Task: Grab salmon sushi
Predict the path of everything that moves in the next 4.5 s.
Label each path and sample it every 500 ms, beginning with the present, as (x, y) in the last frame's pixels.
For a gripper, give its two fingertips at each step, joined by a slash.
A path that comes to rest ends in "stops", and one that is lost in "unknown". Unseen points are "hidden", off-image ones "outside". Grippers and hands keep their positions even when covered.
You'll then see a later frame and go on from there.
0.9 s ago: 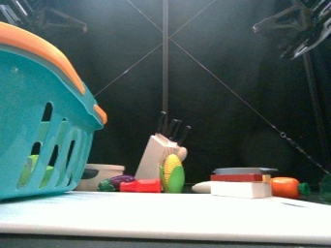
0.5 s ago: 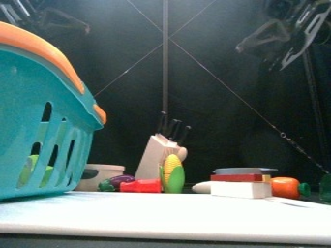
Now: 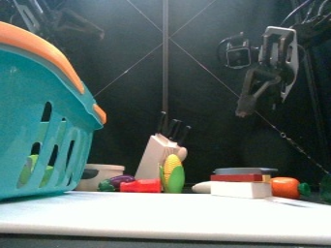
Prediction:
red-topped toy sushi: (237, 186) (237, 186) (236, 186) (230, 186) (228, 186) stops
left gripper: (101, 36)/(102, 38) (102, 35)/(103, 37) (102, 35)/(103, 37) (101, 36)/(102, 38) (101, 37)/(102, 39) (100, 39)/(101, 42) (100, 40)/(101, 42) (100, 42)/(101, 44) stops
right gripper: (241, 114)/(238, 115) (238, 154)/(238, 155) (230, 172)/(239, 175) (224, 179)/(236, 180) (222, 181)/(233, 182) (221, 182)/(230, 182) (218, 182)/(227, 182) (220, 182)/(228, 182) (220, 193)/(227, 190) (223, 197)/(225, 193)

